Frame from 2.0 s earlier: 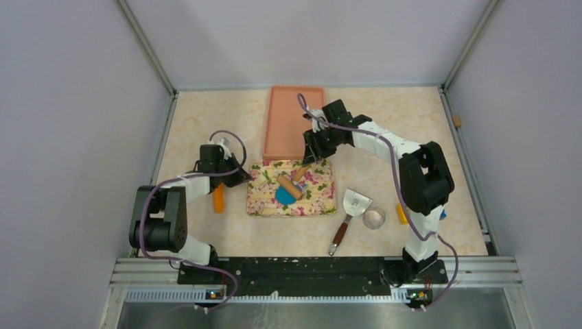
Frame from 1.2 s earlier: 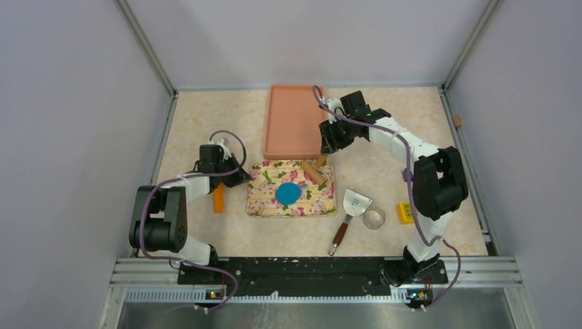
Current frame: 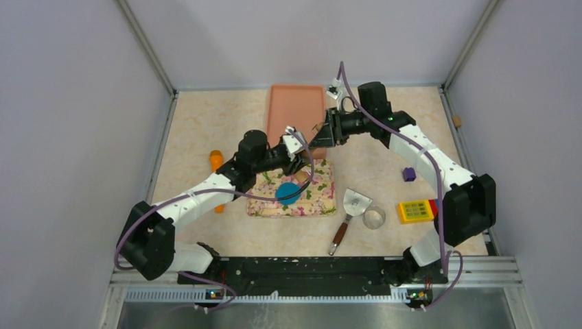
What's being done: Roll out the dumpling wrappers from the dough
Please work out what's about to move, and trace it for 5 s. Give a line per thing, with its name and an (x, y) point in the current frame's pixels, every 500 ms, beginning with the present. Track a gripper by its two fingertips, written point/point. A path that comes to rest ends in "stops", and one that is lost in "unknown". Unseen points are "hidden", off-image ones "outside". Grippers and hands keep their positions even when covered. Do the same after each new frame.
wooden dough roller: (307, 164) (306, 168) (305, 169) (308, 169) (296, 182) (294, 186) (286, 189) (279, 176) (279, 159) hidden hidden
robot's left gripper: (308, 151)/(312, 160) (308, 158)/(310, 164) (309, 160)/(310, 166) (288, 151)/(298, 166) (238, 187)/(252, 184) (251, 191)/(254, 189) (253, 189)/(254, 189) stops
robot's right gripper: (309, 146)/(312, 144) (311, 154)/(315, 153) (312, 157)/(315, 156) (316, 161)/(320, 159) (306, 176)/(309, 173) (305, 177)/(309, 176) (296, 184)/(301, 183) (276, 164)/(279, 162) (298, 177)/(297, 169) (298, 179)/(294, 171) (297, 186)/(293, 179)

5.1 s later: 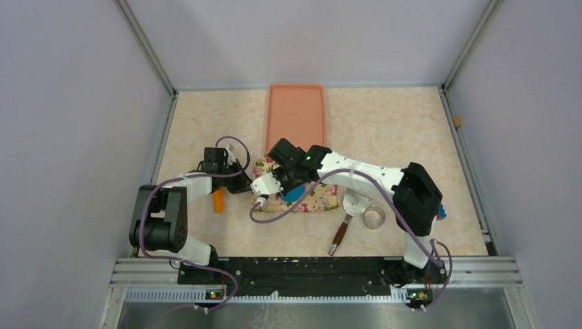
robot's right gripper: (292, 180)/(288, 173) (290, 167)/(287, 160) (298, 184)/(294, 177) (295, 185)/(291, 178) (294, 182)/(290, 176) (290, 177)/(287, 170) (297, 171)/(295, 163) (301, 183)/(299, 176) (302, 188)/(298, 181) (303, 188)/(298, 183) (309, 192)/(303, 187)

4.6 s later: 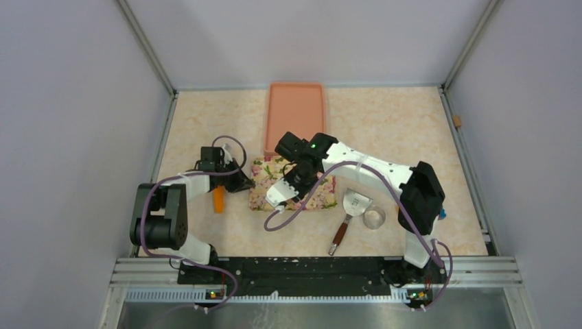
wooden dough roller: hidden hidden (299, 175) (294, 177) (293, 179) (290, 181) (285, 185) (283, 185) (290, 170) (294, 171) (284, 179)
robot's right gripper: (304, 189)/(298, 183) (310, 190)/(304, 185) (307, 165)/(308, 160) (300, 166)/(303, 164) (301, 168)/(304, 165) (297, 170)/(301, 167) (293, 173)/(297, 171) (287, 173)/(290, 172) (300, 152)/(304, 153) (303, 163)/(307, 164) (293, 169)/(298, 170)

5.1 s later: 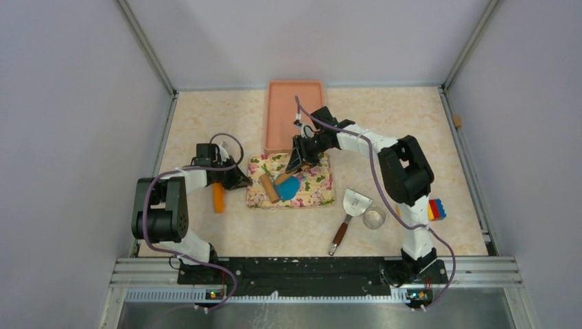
wooden dough roller: (280, 181) (278, 176) (285, 171) (290, 176) (296, 170) (301, 164) (303, 163) (295, 172) (287, 175) (286, 178) (288, 180)
robot's right gripper: (289, 173)/(293, 173) (278, 163)/(282, 162) (295, 159)/(299, 158) (300, 166)/(305, 167) (322, 157)/(327, 158) (326, 142)/(331, 140) (307, 153)/(311, 154) (301, 164)/(305, 164) (293, 165)/(298, 165) (279, 173)/(283, 172) (296, 168)/(300, 167)

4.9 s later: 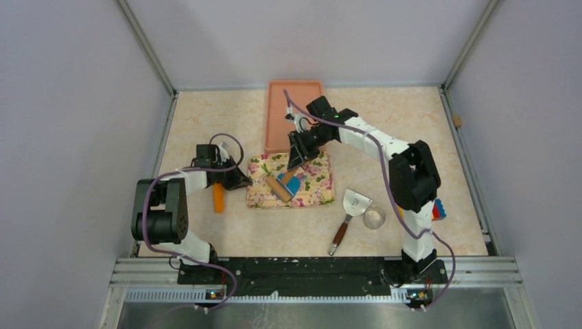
wooden dough roller: (286, 181) (294, 178) (301, 175) (313, 168) (313, 166) (283, 185) hidden hidden hidden hidden hidden
robot's right gripper: (289, 169)/(293, 167) (301, 167)/(306, 166) (313, 163)/(318, 162) (320, 159)/(326, 158) (326, 149)/(331, 146) (289, 174)/(287, 166) (292, 175)/(288, 168) (293, 185)/(288, 179) (289, 182)/(284, 176) (284, 176)/(281, 169) (280, 160)/(278, 152)

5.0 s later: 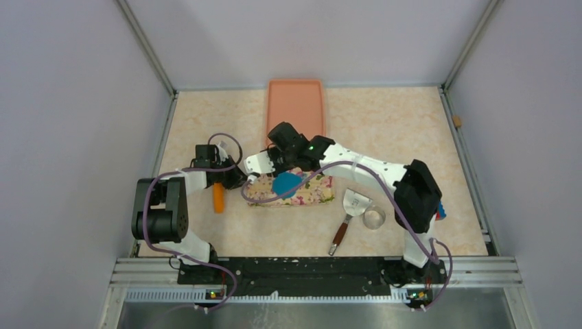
wooden dough roller: hidden hidden hidden (305, 163) (302, 162) (302, 165) (300, 166) (296, 167) (282, 173) (277, 179) (294, 171)
robot's right gripper: (280, 160)/(278, 153) (297, 179)/(294, 172) (303, 191)/(298, 185) (310, 185)/(305, 179) (303, 148)/(307, 145) (307, 156)/(312, 156) (306, 155)/(311, 156) (302, 156)/(308, 157) (290, 164)/(295, 164) (280, 167)/(285, 166) (299, 160)/(304, 159)

